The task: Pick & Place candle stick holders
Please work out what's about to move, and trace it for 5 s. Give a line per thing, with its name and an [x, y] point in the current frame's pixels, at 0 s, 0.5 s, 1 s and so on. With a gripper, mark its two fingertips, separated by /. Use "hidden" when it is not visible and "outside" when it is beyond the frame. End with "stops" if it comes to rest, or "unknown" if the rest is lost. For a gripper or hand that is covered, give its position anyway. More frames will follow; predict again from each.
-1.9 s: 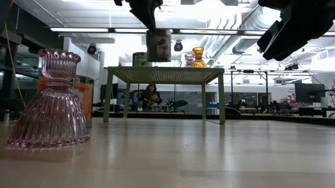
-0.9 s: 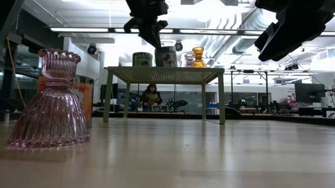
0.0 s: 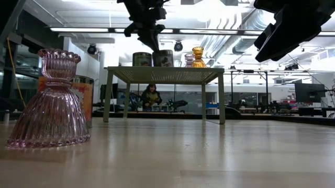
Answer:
robot's left gripper: [158, 52]/[158, 52] [160, 51]/[159, 52] [159, 52]/[159, 52] [159, 52]/[159, 52] [160, 52]/[159, 52] [158, 52]/[158, 53] [159, 52]/[158, 52] [158, 52]/[157, 53] [158, 48]/[156, 49] [160, 32]/[159, 33] [137, 22]/[136, 21]
robot's right gripper: [258, 59]/[257, 59] [259, 58]/[258, 59] [261, 58]/[260, 59] [261, 58]/[260, 59] [262, 58]/[261, 59] [262, 58]/[261, 59] [263, 58]/[262, 59] [263, 58]/[262, 59] [264, 58]/[263, 59] [268, 61]/[267, 62] [269, 62]/[268, 63]

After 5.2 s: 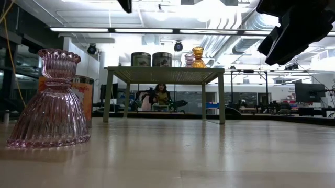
pink glass candlestick holder: [53, 100] [53, 100] [54, 100] [56, 100] [57, 100] [58, 100] [59, 100] [65, 97] [86, 89] [159, 66] [204, 47]
robot's left gripper: [131, 14]/[128, 13] [85, 6]/[79, 3] [28, 34]/[5, 28] [37, 87]/[13, 89] [53, 91]/[34, 89] [67, 85]/[53, 81] [81, 102]/[70, 103] [84, 92]/[80, 91] [99, 78]/[96, 77] [175, 53]/[177, 47] [215, 29]/[218, 21]
robot's right gripper: [270, 61]/[269, 63] [287, 55]/[285, 56] [280, 55]/[279, 56] [279, 53]/[278, 54] [278, 52]/[277, 54] [276, 53]/[275, 54] [276, 53]/[274, 54] [274, 52]/[273, 54] [281, 49]/[280, 50] [294, 19]/[291, 21] outside

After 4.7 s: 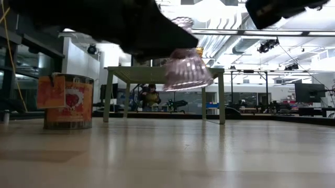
pink glass candlestick holder: [186, 56] [216, 40] [213, 48] [211, 52] [207, 59] [208, 58] [207, 59] [207, 60] [207, 60] [205, 51] [202, 39]
robot's left gripper: [191, 49]/[193, 42] [222, 32]/[225, 26] [219, 43]/[222, 37] [217, 45]/[220, 40] [214, 53]/[217, 49] [214, 53]/[217, 49] [215, 53]/[217, 48] [216, 52]/[217, 46] [216, 52]/[217, 46] [212, 59]/[215, 51] [200, 69]/[202, 62]
robot's right gripper: [279, 8]/[276, 9] outside [244, 4]/[226, 9] [222, 15]/[207, 18] [229, 4]/[211, 9] [228, 23]/[208, 24] [227, 39]/[208, 39] [219, 40]/[212, 40] [217, 40]/[215, 40] [227, 43]/[226, 43] [232, 35]/[232, 35]

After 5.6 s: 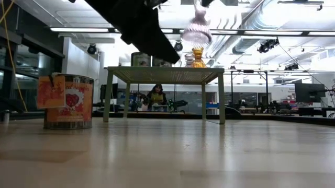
pink glass candlestick holder: [198, 25] [184, 37] [173, 48] [177, 52] [180, 56] [183, 59] [185, 61] [180, 58] stops
amber glass candlestick holder: [198, 60] [198, 60] [199, 60] [199, 60] [200, 60] [201, 60] [206, 60] stops
robot's left gripper: [176, 60]/[178, 58] [164, 64]/[165, 62] [143, 60]/[144, 58] [143, 57]/[144, 53] stops
robot's right gripper: [205, 9]/[204, 9] [184, 9]/[184, 9] [177, 37]/[177, 37] [180, 49]/[179, 49] [182, 50]/[182, 50] [185, 51]/[185, 51] [185, 52]/[184, 52] [179, 50]/[178, 49] [181, 50]/[179, 49] [192, 30]/[191, 30] [214, 28]/[214, 28]

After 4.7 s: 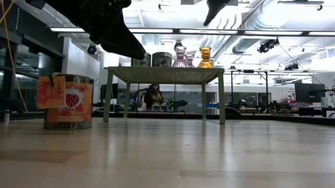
robot's left gripper: [143, 56]/[144, 52] [143, 57]/[144, 51] [144, 56]/[144, 50] [144, 56]/[145, 50] [144, 56]/[145, 50] [144, 56]/[145, 49] [144, 56]/[145, 50] [144, 56]/[144, 50] [148, 50]/[149, 43] [155, 32]/[159, 23] [130, 27]/[135, 15]
robot's right gripper: [204, 26]/[203, 27] [220, 40]/[220, 40] [226, 54]/[227, 54] [225, 60]/[225, 60] [221, 64]/[221, 64] [218, 69]/[218, 69] [212, 70]/[212, 70] [213, 68]/[213, 68] [229, 66]/[229, 66] [238, 65]/[238, 65] [256, 66]/[256, 66]

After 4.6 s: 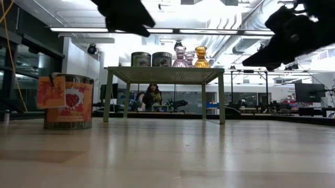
robot's left gripper: [151, 33]/[155, 24] [127, 24]/[132, 10] [110, 35]/[115, 22] [100, 42]/[106, 31] [88, 48]/[93, 37] [61, 61]/[62, 53] [52, 73]/[36, 70] [64, 71]/[45, 73] [57, 79]/[34, 82] [57, 83]/[40, 85] [57, 83]/[48, 84]
robot's right gripper: [241, 64]/[241, 64] [261, 61]/[261, 61] [262, 53]/[262, 53] [260, 62]/[260, 62] [257, 67]/[257, 67] stops

